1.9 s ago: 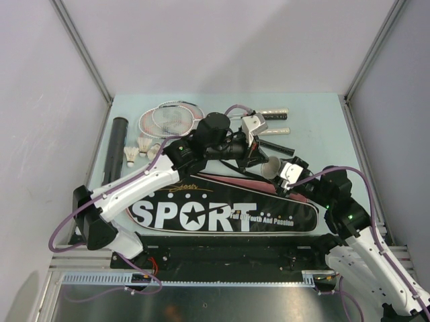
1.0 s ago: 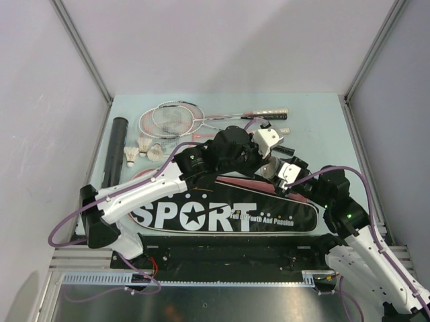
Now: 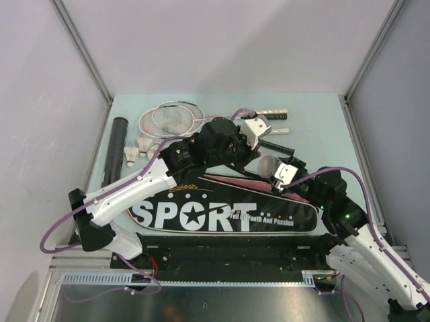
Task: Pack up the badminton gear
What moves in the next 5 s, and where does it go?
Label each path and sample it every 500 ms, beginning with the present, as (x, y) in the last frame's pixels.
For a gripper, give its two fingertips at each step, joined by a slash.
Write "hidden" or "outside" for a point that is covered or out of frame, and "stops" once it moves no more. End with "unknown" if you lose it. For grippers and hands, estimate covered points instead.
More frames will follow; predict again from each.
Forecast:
black shuttlecock tube with white label: (300, 188) (300, 188) (298, 188) (296, 188) (295, 188) (296, 187) (298, 187) (301, 185) (307, 182) (310, 180) (330, 152)
robot's left gripper: (260, 154)/(260, 154) (265, 157)/(265, 157) (265, 157)/(265, 157) (262, 159)/(262, 159) (260, 152)/(265, 160) (260, 153)/(267, 166) (264, 157)/(271, 170) (269, 155)/(276, 167) (278, 141)/(285, 154) (254, 132)/(268, 151) (207, 135)/(225, 153)
robot's right gripper: (267, 176)/(277, 158) (267, 175)/(277, 158) (267, 176)/(276, 159) (264, 177)/(273, 160) (263, 178)/(272, 160) (261, 175)/(271, 158) (263, 176)/(273, 159) (267, 173)/(278, 157) (267, 160)/(283, 145) (269, 163)/(284, 148) (313, 133)/(329, 126)

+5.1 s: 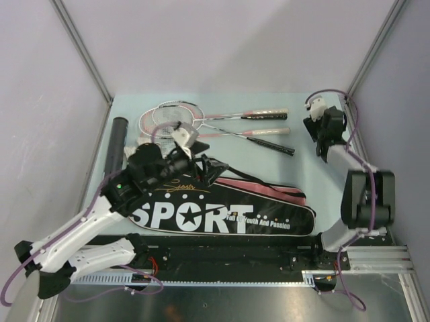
black shuttlecock tube with white label: (334, 146) (330, 134) (321, 126) stops
black shuttlecock tube: (114, 158) (114, 158) (114, 158) (114, 158) (114, 158) (114, 158) (114, 158) (113, 158) (114, 158) (111, 151) (134, 158)
black and pink SPORT racket bag: (215, 203) (215, 203) (215, 203) (215, 203) (215, 203) (215, 203) (215, 203) (215, 203) (215, 203) (215, 203) (231, 205)
robot's left gripper: (210, 146)/(227, 163) (212, 161)/(229, 177) (216, 162)/(233, 176) (217, 164)/(234, 178) (202, 161)/(221, 167) (129, 157)/(146, 144) (102, 132)/(121, 122) (111, 132)/(130, 129) (112, 135)/(128, 133) (98, 121)/(114, 120) (130, 113)/(148, 115)
robot's right gripper: (317, 129)/(333, 122) (307, 108)/(320, 100) (295, 104)/(309, 96) (290, 102)/(308, 98) (294, 89)/(313, 84) (214, 114)/(233, 109) (179, 156)/(191, 150) (191, 155)/(202, 147) (193, 160)/(204, 151) (194, 160)/(205, 151) (198, 154)/(211, 148)

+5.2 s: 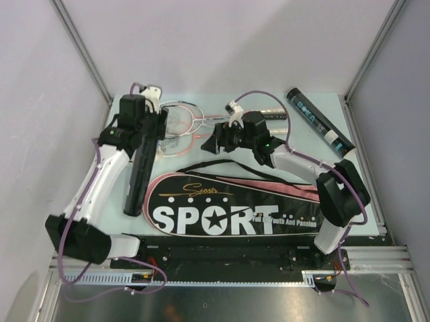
black shuttlecock tube: (144, 162) (145, 182) (134, 168) (139, 174) (145, 174) (148, 174) (148, 173) (148, 173) (149, 174) (150, 175) (146, 175)
clear plastic tube lid: hidden (161, 134) (160, 123) (167, 140) (178, 147) (181, 147) (179, 146) (179, 146) (184, 144) (209, 129) (231, 136)
robot's left gripper: (145, 125)/(163, 128) (153, 140)/(170, 147) (159, 131)/(173, 144) (165, 143)/(178, 158) (169, 146)/(180, 161) (170, 145)/(181, 160) (169, 144)/(182, 158) (168, 143)/(181, 158) (170, 145)/(182, 159) (169, 148)/(181, 162) (162, 144)/(177, 156)
robot's right gripper: (202, 147)/(214, 143) (190, 133)/(198, 132) (190, 135)/(196, 130) (183, 139)/(189, 135) (181, 143)/(186, 135) (177, 136)/(181, 133) (173, 149)/(177, 146) (169, 151)/(173, 148) (177, 149)/(177, 149) (205, 130)/(205, 130) (246, 143)/(246, 143)

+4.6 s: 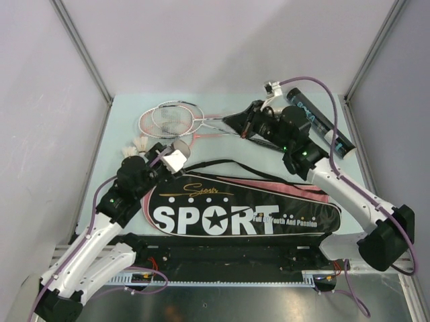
black shuttlecock tube: (150, 174) (144, 175) (141, 176) (148, 175) (147, 176) (149, 181) (155, 173) (150, 167) (135, 164) (120, 161) (115, 160)
clear plastic tube lid: (221, 121) (235, 142) (245, 158) (245, 158) hidden (245, 158) stops
robot's left gripper: (168, 147)/(181, 161) (156, 143)/(172, 154) (157, 144)/(174, 156) (167, 146)/(182, 160) (167, 148)/(181, 161) (167, 149)/(182, 162) (162, 154)/(180, 168) (149, 152)/(166, 161) (101, 146)/(124, 145) (103, 149)/(127, 149) (105, 149)/(128, 150)
robot's right gripper: (223, 119)/(223, 119) (241, 154)/(241, 154) (223, 153)/(242, 151) (189, 139)/(199, 139) (183, 148)/(183, 148) (187, 148)/(187, 148) (195, 137)/(195, 137) (195, 130)/(207, 130) (172, 156)/(187, 149) (151, 149)/(164, 144) (154, 160)/(162, 156)

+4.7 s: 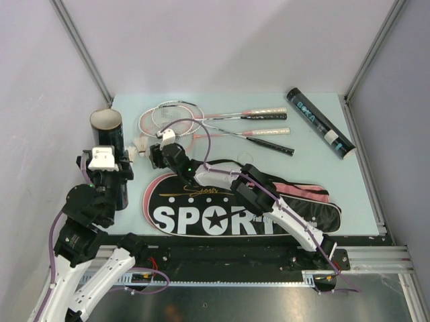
black shuttlecock tube: (112, 160) (117, 161) (122, 162) (136, 164) (156, 170) (161, 171) (161, 174) (161, 168) (154, 137) (174, 127) (193, 136)
white feather shuttlecock: (155, 152) (157, 153) (159, 154) (179, 144) (225, 141) (222, 172) (211, 170) (198, 152) (160, 103) (168, 83) (190, 89)
robot's left gripper: (103, 149)/(126, 149) (104, 149)/(128, 149) (109, 151)/(131, 152) (135, 149)/(155, 155) (164, 160)/(176, 173) (167, 159)/(177, 174) (170, 164)/(178, 180) (168, 161)/(179, 176) (148, 125)/(168, 135) (177, 114)/(194, 124) (200, 128)/(212, 140)
robot's right gripper: (152, 156)/(162, 152) (152, 157)/(162, 154) (161, 155)/(162, 155) (186, 141)/(186, 141) (239, 139)/(239, 139) (233, 178)/(233, 178) (215, 169)/(216, 169) (194, 160)/(206, 155) (209, 126)/(221, 111) (184, 135)/(194, 116) (202, 125)/(216, 105)

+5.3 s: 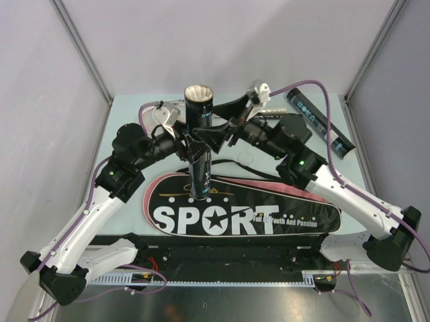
black shuttlecock tube: (200, 142) (210, 142) (237, 140) (263, 140) (267, 144) (269, 142) (268, 143) (266, 146) (259, 154) stops
white feather shuttlecock: (199, 94) (209, 94) (227, 97) (240, 105) (239, 111) (241, 110) (240, 111) (234, 118) (222, 133) stops
white feather shuttlecock: hidden hidden hidden (141, 145) (141, 145) (141, 145) (139, 146) (149, 138) (184, 117) (207, 123) (213, 124)
white feather shuttlecock: hidden hidden hidden (130, 156) (130, 156) (130, 156) (128, 156) (124, 158) (116, 162) hidden (116, 161)
robot's left gripper: (202, 129)/(214, 141) (210, 132)/(220, 144) (168, 122)/(187, 126) (132, 131)/(150, 125) (136, 130)/(149, 131) (145, 134)/(153, 136) (143, 137)/(149, 139) (149, 138)/(149, 138) (183, 103)/(183, 103) (209, 119)/(209, 119) (208, 112)/(208, 112)
robot's right gripper: (194, 128)/(209, 108) (191, 122)/(203, 111) (231, 103)/(244, 94) (244, 124)/(256, 111) (238, 133)/(248, 119) (243, 129)/(253, 116) (243, 129)/(253, 116) (241, 131)/(251, 117) (229, 151)/(234, 135) stops

